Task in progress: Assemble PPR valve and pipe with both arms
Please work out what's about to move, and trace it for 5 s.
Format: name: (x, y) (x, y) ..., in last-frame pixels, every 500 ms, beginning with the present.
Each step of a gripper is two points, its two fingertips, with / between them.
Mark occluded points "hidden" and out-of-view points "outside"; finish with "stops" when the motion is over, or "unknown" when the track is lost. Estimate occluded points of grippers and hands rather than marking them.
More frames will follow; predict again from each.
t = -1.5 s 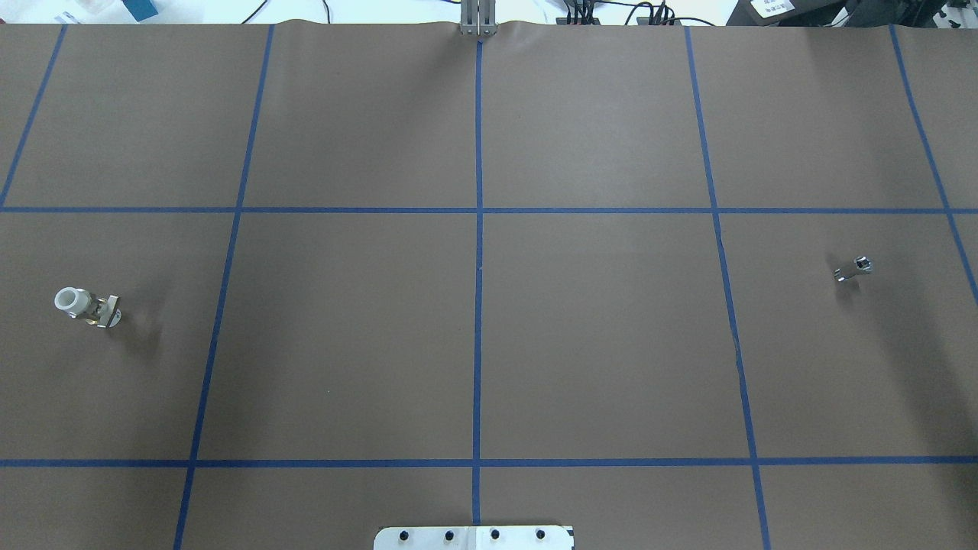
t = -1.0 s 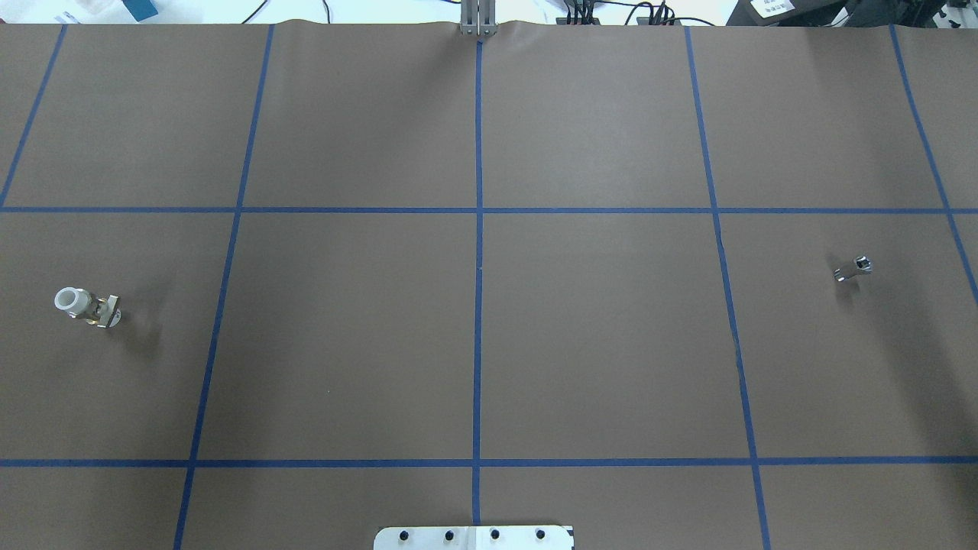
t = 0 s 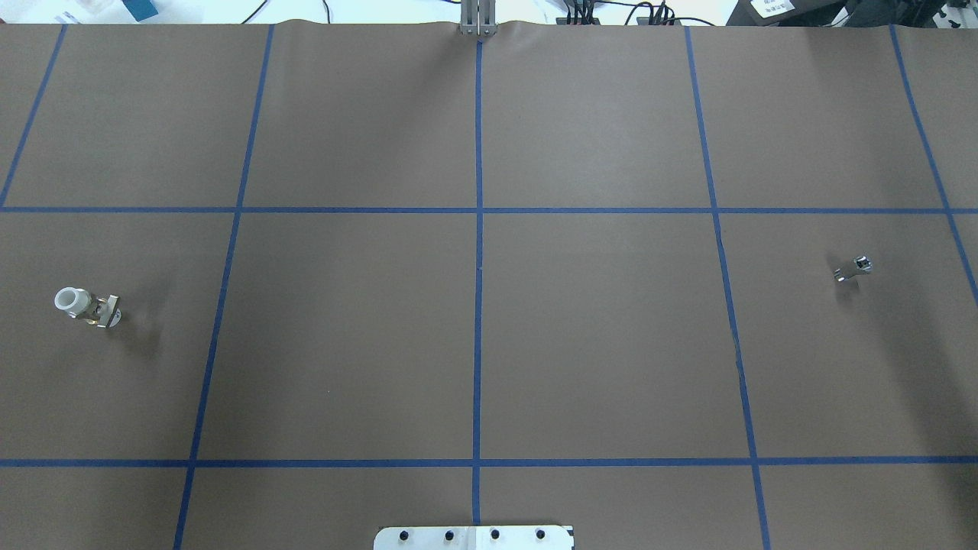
white PPR valve with metal body: (90, 309) (90, 309) (90, 309) (90, 309) (90, 309) (90, 309) (90, 309) (90, 309) (90, 309) (105, 303) (165, 279)
robot's left gripper: outside outside outside outside/(55, 288) (34, 299)/(94, 306) (40, 301)/(98, 308) (53, 301)/(100, 307) (59, 300)/(96, 305) (54, 302)/(92, 307) (57, 303)/(88, 307) (66, 300)/(89, 303)

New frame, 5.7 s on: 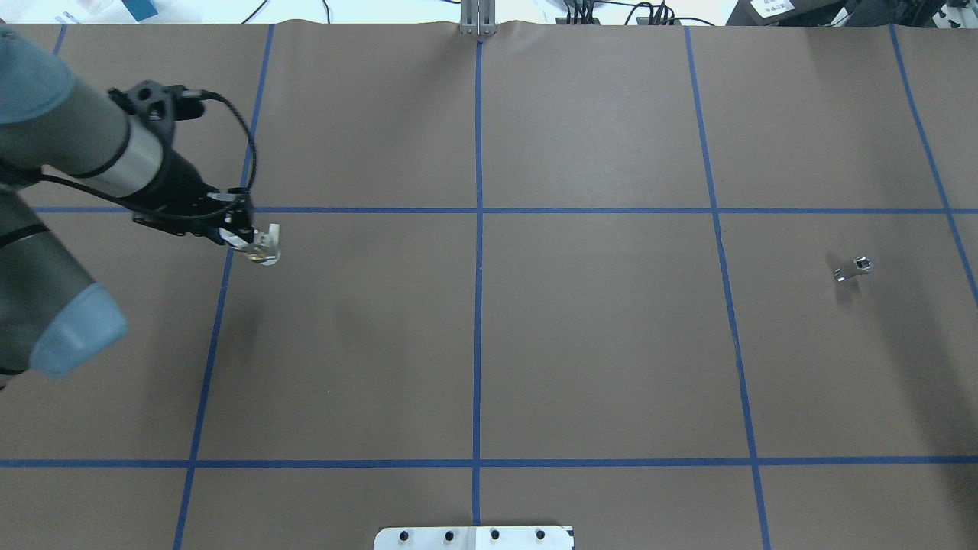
white PPR valve with metal body: (254, 243) (405, 209) (462, 190) (477, 201) (483, 216) stops
robot's left gripper: (227, 237)/(251, 235) (382, 207)/(407, 206) (447, 183)/(470, 181) (465, 200)/(488, 198) (468, 212)/(490, 211) (469, 214)/(491, 213) (468, 215)/(490, 214) (466, 215)/(490, 214) (450, 208)/(509, 205) (394, 207)/(455, 204) (338, 215)/(398, 214)
robot's right gripper: outside outside outside outside outside outside outside outside outside outside (910, 283)/(964, 273)

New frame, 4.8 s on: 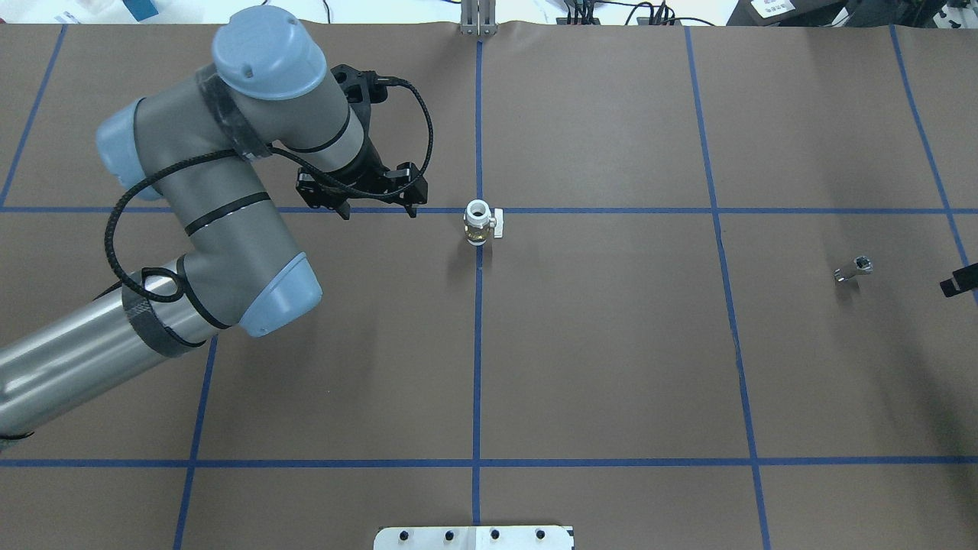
small chrome pipe fitting: (853, 269) (853, 269) (853, 269) (853, 269) (853, 269) (853, 269) (848, 267) (796, 222) (659, 167) (526, 171) (481, 187)
robot's left gripper: (352, 212)/(413, 211) (326, 219)/(387, 219) (322, 220)/(382, 221) (322, 220)/(382, 221) (321, 220)/(381, 221) (321, 220)/(381, 221) (321, 220)/(381, 221) (317, 215)/(378, 215) (247, 215)/(306, 224) (198, 215)/(257, 227) (192, 213)/(251, 225)
robot's right gripper: (948, 290)/outside (871, 278)/(923, 270) (842, 268)/(890, 259) (840, 271)/(886, 262) (839, 270)/(879, 262) (839, 268)/(872, 262) (846, 267)/(861, 264) (796, 225)/(812, 223) (654, 159)/(671, 161) (500, 155)/(518, 161) (474, 182)/(491, 188)

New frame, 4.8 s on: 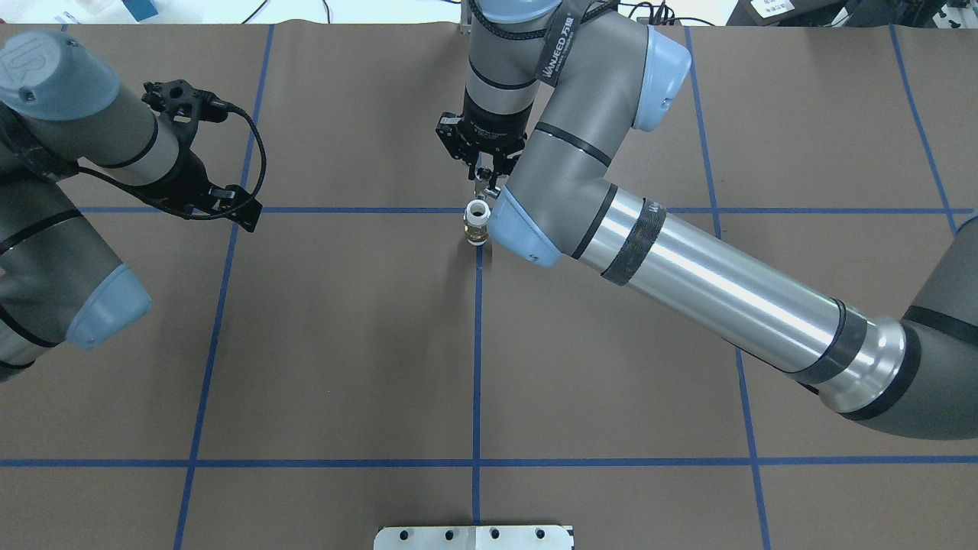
small chrome pipe fitting: (483, 182) (480, 192) (478, 199) stops
robot's right gripper: (476, 176)/(493, 182) (473, 186)/(490, 192) (470, 197)/(487, 202) (471, 198)/(488, 203) (473, 193)/(490, 198) (473, 193)/(490, 198) (473, 193)/(490, 198) (472, 196)/(489, 201) stops

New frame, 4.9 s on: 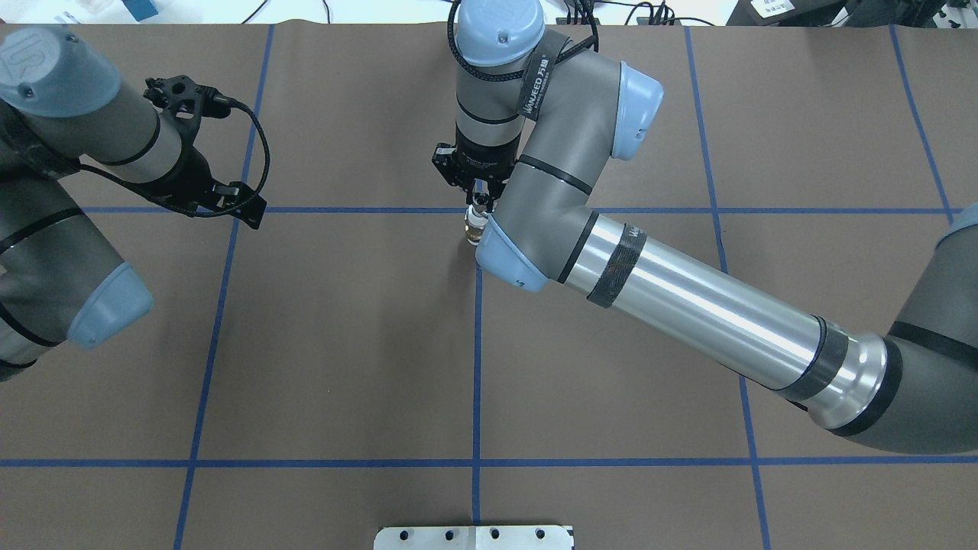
robot's left gripper: (197, 210)/(256, 222) (197, 210)/(256, 222) (197, 210)/(256, 222) (197, 210)/(256, 222) (196, 212)/(255, 223) (113, 199)/(173, 213) outside outside outside outside outside
robot's right gripper: (473, 202)/(490, 206) (472, 202)/(489, 207) (464, 199)/(497, 208) (450, 189)/(507, 204) (509, 189)/(570, 205) (711, 188)/(773, 193) (922, 209)/outside outside outside outside outside

